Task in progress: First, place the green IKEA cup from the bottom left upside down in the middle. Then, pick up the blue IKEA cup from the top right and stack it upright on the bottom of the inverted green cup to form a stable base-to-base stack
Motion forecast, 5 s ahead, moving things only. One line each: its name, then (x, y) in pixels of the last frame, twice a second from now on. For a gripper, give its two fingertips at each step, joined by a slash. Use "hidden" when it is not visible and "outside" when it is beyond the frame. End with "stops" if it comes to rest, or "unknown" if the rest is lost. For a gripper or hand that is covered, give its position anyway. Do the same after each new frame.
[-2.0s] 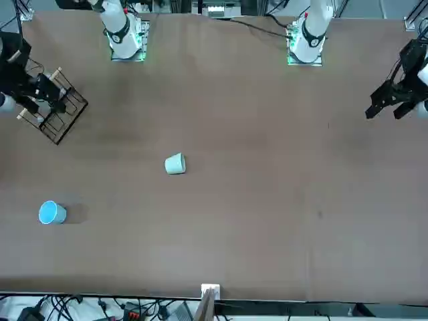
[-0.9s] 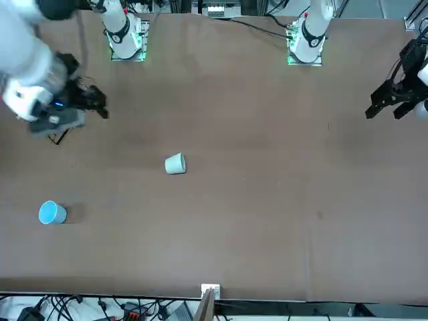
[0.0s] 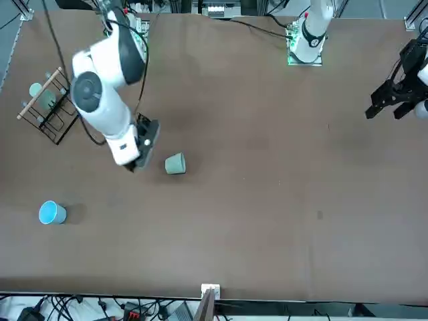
pale green cup: (175, 164) (175, 164) (175, 164) (175, 164) (175, 164) (175, 164) (175, 164) (175, 164) (171, 165) (152, 167) (142, 169)
left gripper: (144, 155)/(147, 129) (166, 173)/(161, 146) (169, 178)/(164, 151) (171, 179)/(166, 152) (173, 177)/(169, 151) (176, 175)/(172, 151) (178, 173)/(174, 153) (178, 173)/(175, 154) (173, 173)/(170, 155) (154, 177)/(151, 157) (137, 172)/(136, 154)

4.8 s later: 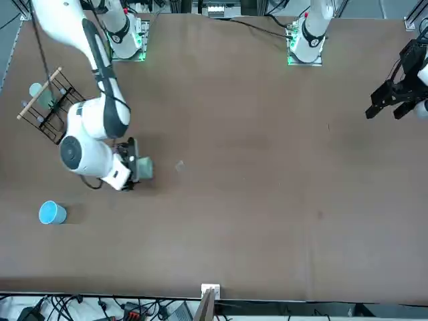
pale green cup: (142, 169) hidden hidden hidden (113, 137) (114, 138) hidden hidden (116, 144) stops
left gripper: (144, 179)/(141, 159) (129, 166)/(132, 149) (113, 154)/(123, 139) (103, 144)/(117, 131) (106, 143)/(120, 131) (107, 145)/(122, 133) (107, 149)/(124, 133) (103, 150)/(123, 132) (74, 145)/(93, 126) (57, 168)/(74, 150) (45, 190)/(61, 174)

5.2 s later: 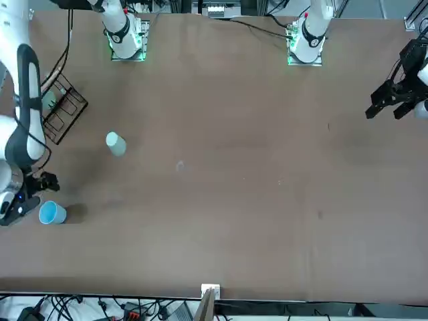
blue cup: (52, 213) (52, 213) (52, 213) (51, 214) (49, 205) (57, 180) (70, 161) (81, 151) (92, 140) (99, 136) (103, 134)
left gripper: (43, 200)/(58, 187) (49, 215)/(65, 199) (49, 219)/(64, 202) (48, 222)/(62, 205) (46, 212)/(60, 196) (52, 188)/(67, 172) (65, 168)/(80, 154) (74, 156)/(91, 146) (84, 145)/(102, 138) (91, 141)/(109, 135) (95, 139)/(113, 133)

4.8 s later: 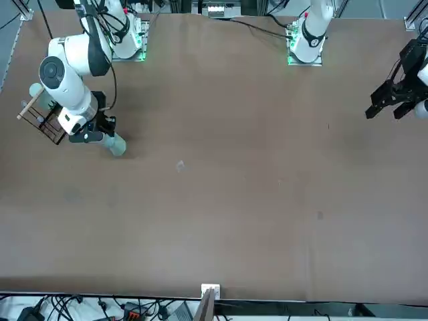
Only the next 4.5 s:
left gripper: (94, 140)/(112, 134) (96, 139)/(114, 132) (96, 139)/(114, 132) (96, 139)/(115, 132) (96, 139)/(115, 132) (93, 137)/(113, 132) (89, 136)/(111, 132) (76, 136)/(102, 134) (57, 140)/(85, 139) (51, 130)/(79, 130)

